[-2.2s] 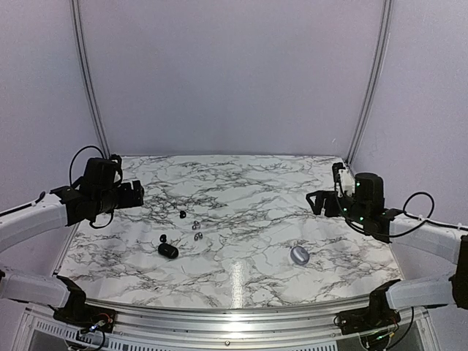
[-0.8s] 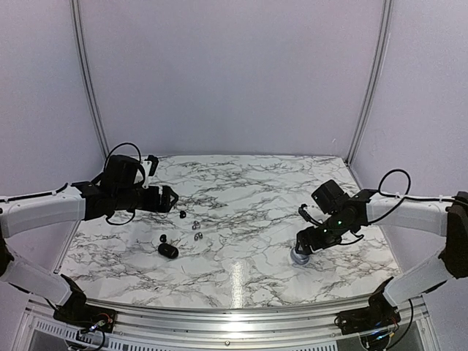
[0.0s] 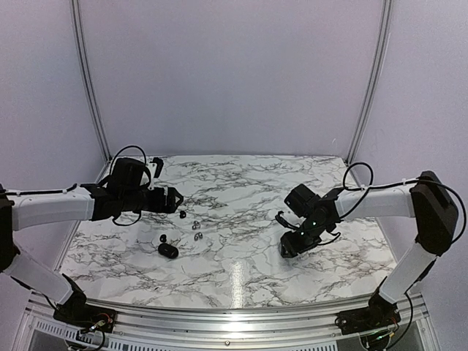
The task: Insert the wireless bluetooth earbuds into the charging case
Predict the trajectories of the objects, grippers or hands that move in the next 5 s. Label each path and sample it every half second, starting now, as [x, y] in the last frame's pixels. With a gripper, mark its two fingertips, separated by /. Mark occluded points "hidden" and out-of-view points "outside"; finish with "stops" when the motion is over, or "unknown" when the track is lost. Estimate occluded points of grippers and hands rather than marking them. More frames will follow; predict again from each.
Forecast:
purple charging case: [286, 249] [252, 216] [237, 205] [235, 207] [237, 208] [236, 222] [233, 239] [233, 250] [233, 254] [235, 244] [239, 223]
robot's left gripper: [159, 197]/[183, 199] [183, 204]/[204, 208] [207, 201]/[222, 202] [223, 209]/[234, 211] [233, 208]/[238, 208] [233, 217]/[237, 220] [231, 237]/[232, 242] [231, 244]/[230, 250] [233, 248]/[232, 255] [234, 245]/[232, 255] [219, 221]/[219, 239]
robot's right gripper: [283, 256]/[295, 250] [248, 218]/[259, 216] [229, 214]/[242, 207] [231, 219]/[243, 210] [232, 218]/[245, 209] [237, 223]/[258, 202] [244, 261]/[248, 237] [241, 266]/[243, 249] [237, 261]/[238, 250] [237, 259]/[237, 252] [243, 222]/[244, 214]

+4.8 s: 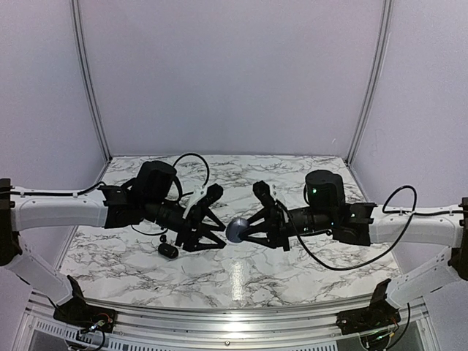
purple charging case: [238, 230] [241, 207] [240, 206] [239, 207] [238, 208] [236, 223] [238, 234] [238, 234] [240, 235] stops
robot's left gripper: [224, 229]/[224, 246] [226, 208]/[227, 226] [234, 215]/[236, 229] [236, 210]/[237, 224] [237, 215]/[237, 223] [232, 229]/[232, 237] [233, 239]/[233, 246] [235, 238]/[235, 246] [236, 235]/[235, 249] [217, 210]/[223, 242] [230, 214]/[237, 242]
robot's right gripper: [241, 235]/[241, 228] [243, 213]/[244, 205] [242, 211]/[243, 203] [240, 215]/[241, 207] [239, 217]/[240, 209] [247, 241]/[247, 225] [242, 244]/[243, 230] [240, 247]/[241, 234] [240, 244]/[241, 236] stops

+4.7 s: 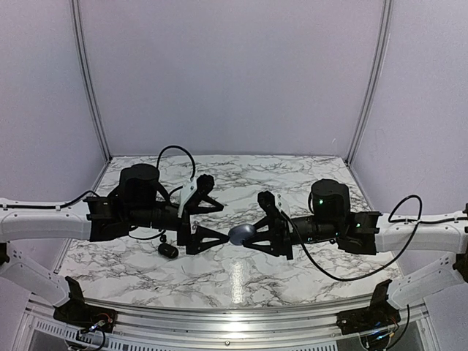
purple charging case: [243, 235] [243, 234] [243, 233] [243, 233] [248, 232] [255, 231] [259, 233] [259, 234] [259, 234] [258, 234] [260, 238]
silver clip earbud: hidden hidden hidden hidden hidden [198, 236] [198, 236] [198, 236] [200, 237] [202, 237] [210, 221]
robot's left gripper: [223, 209]/[229, 240] [231, 212]/[239, 240] [229, 208]/[238, 234] [224, 199]/[236, 224] [195, 179]/[215, 198] [190, 205]/[207, 221] [184, 223]/[192, 228] [189, 231]/[196, 234] [196, 235]/[201, 239] [200, 239]/[201, 240] [205, 221]/[206, 223]
robot's right gripper: [244, 244]/[244, 235] [244, 245]/[244, 236] [244, 243]/[244, 235] [245, 247]/[245, 237] [252, 247]/[252, 238] [257, 243]/[257, 233] [261, 247]/[261, 237] [261, 247]/[261, 237] [261, 247]/[261, 237] [260, 247]/[260, 237] [262, 252]/[262, 242]

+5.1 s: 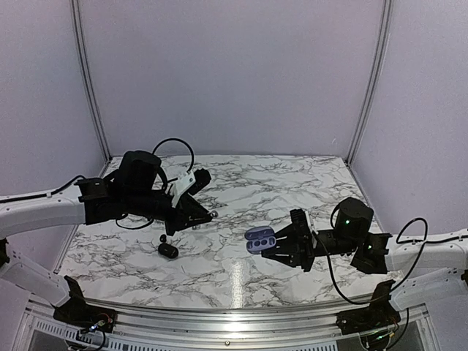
purple charging case: [260, 240] [252, 241] [246, 244] [245, 244] [245, 244] [245, 243] [245, 243] [244, 245] [244, 246] [244, 246] [251, 241]
silver clip earbud: [213, 215] [228, 220] [244, 235] [249, 240] [249, 242] [251, 243] [251, 244] [250, 246] [250, 247] [250, 247] [257, 242]
robot's left gripper: [209, 216]/[210, 218] [225, 221]/[226, 225] [243, 236]/[243, 239] [246, 243]/[246, 247] [247, 243]/[248, 246] [246, 242]/[247, 252] [241, 233]/[243, 245] [242, 236]/[242, 243] [246, 242]/[246, 247] [247, 245]/[247, 247] [218, 210]/[221, 219]
robot's right gripper: [262, 253]/[262, 242] [255, 254]/[254, 244] [247, 258]/[247, 248] [246, 256]/[247, 247] [246, 256]/[247, 247] [246, 257]/[247, 247] [247, 257]/[247, 247] [246, 259]/[246, 249] [246, 259]/[246, 250] [246, 259]/[246, 250] [256, 252]/[256, 244]

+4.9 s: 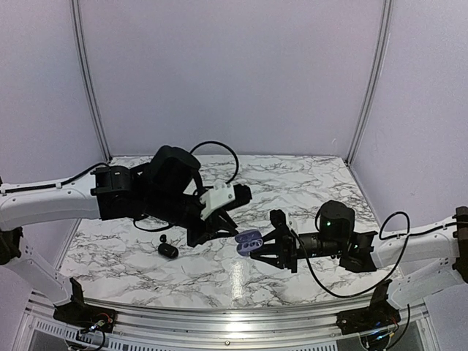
purple charging case: [249, 243] [257, 235] stops
silver clip earbud: [255, 244] [263, 236] stops
robot's left gripper: [235, 228]/[236, 233] [197, 211]/[204, 219] [196, 220]/[204, 227] [191, 219]/[200, 225] [190, 222]/[197, 227] [192, 225]/[195, 227] [189, 207]/[199, 215] [196, 213]/[205, 220] [194, 220]/[203, 227] [193, 233]/[201, 239] [186, 207]/[192, 210]
robot's right gripper: [251, 254]/[252, 246] [259, 247]/[260, 239] stops

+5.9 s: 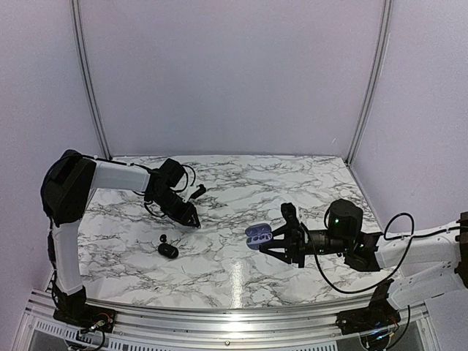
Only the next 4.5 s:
silver clip earbud: [197, 225] [200, 223] [203, 221] [225, 232] [241, 241] [252, 244] [255, 242] stops
robot's left gripper: [193, 223]/[198, 225] [197, 226]/[199, 227] [200, 221]/[201, 221] [228, 229]/[228, 230] [247, 241]/[247, 242] [254, 242]/[254, 243] [257, 240]/[257, 241] [258, 239]/[258, 241] [257, 235]/[257, 243] [253, 231]/[252, 246]
robot's right gripper: [260, 247]/[261, 240] [261, 248]/[262, 240] [263, 252]/[263, 244] [265, 257]/[264, 247] [262, 257]/[261, 248] stops

